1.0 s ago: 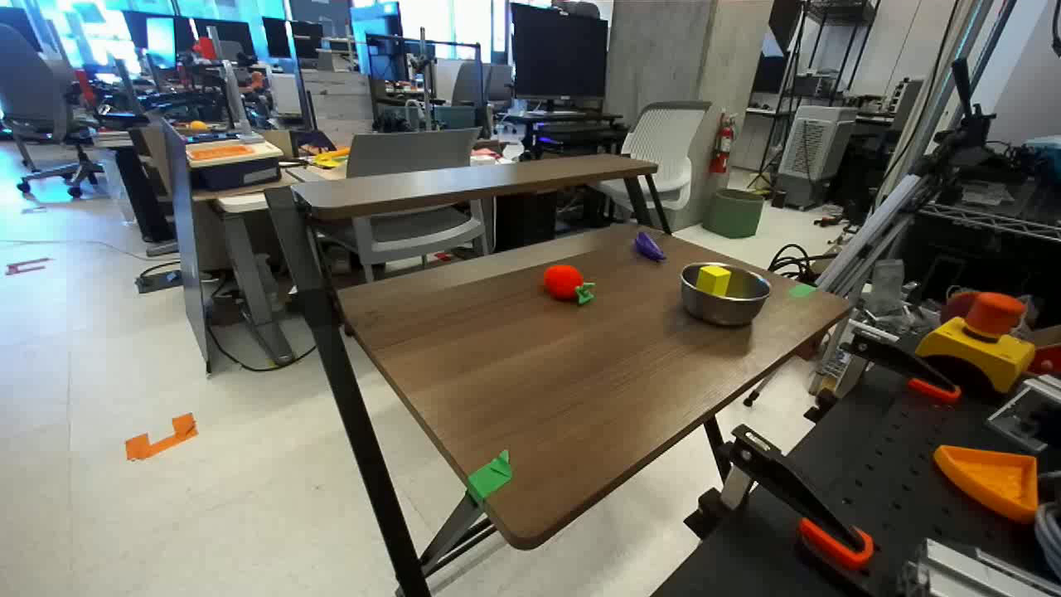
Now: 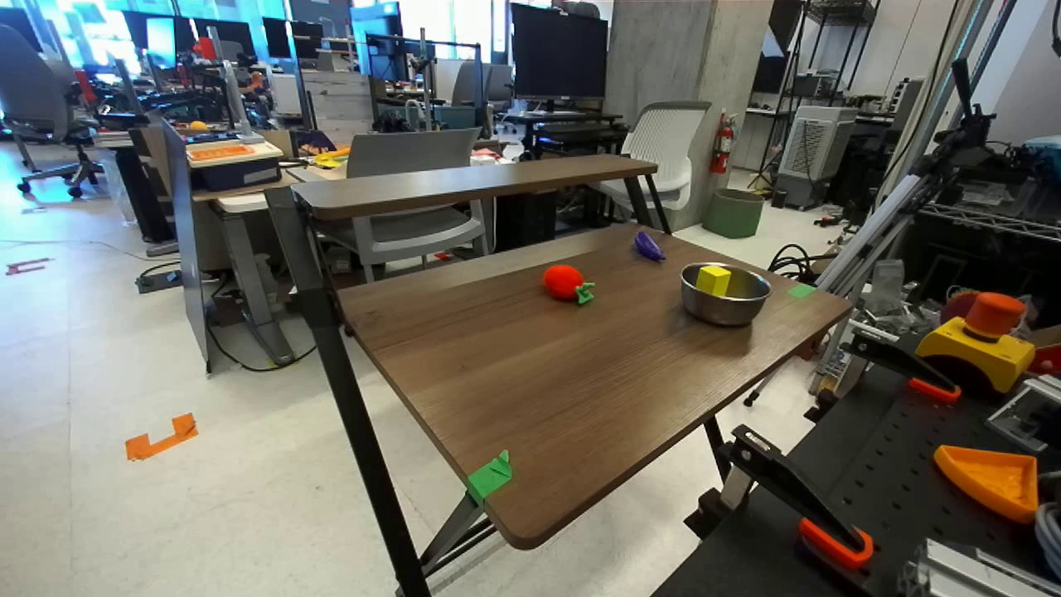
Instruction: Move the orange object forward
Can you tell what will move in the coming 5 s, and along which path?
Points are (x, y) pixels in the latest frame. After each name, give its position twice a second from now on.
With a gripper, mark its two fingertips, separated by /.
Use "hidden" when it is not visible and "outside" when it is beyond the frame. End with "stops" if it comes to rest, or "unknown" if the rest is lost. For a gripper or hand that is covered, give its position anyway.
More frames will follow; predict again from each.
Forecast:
orange-red plush vegetable with green stem: (567, 284) (567, 284) (567, 284) (567, 284) (567, 284) (567, 284) (569, 291) (572, 299) (587, 318) (607, 345) (607, 349)
black robot gripper: outside (714, 73)/(776, 56) (629, 156)/(677, 143) (577, 217)/(625, 204) (559, 265)/(602, 245) (554, 290)/(588, 273) (558, 299)/(585, 282) (563, 307)/(583, 289) (580, 329)/(595, 308) (595, 358)/(614, 334) (575, 358)/(619, 320)

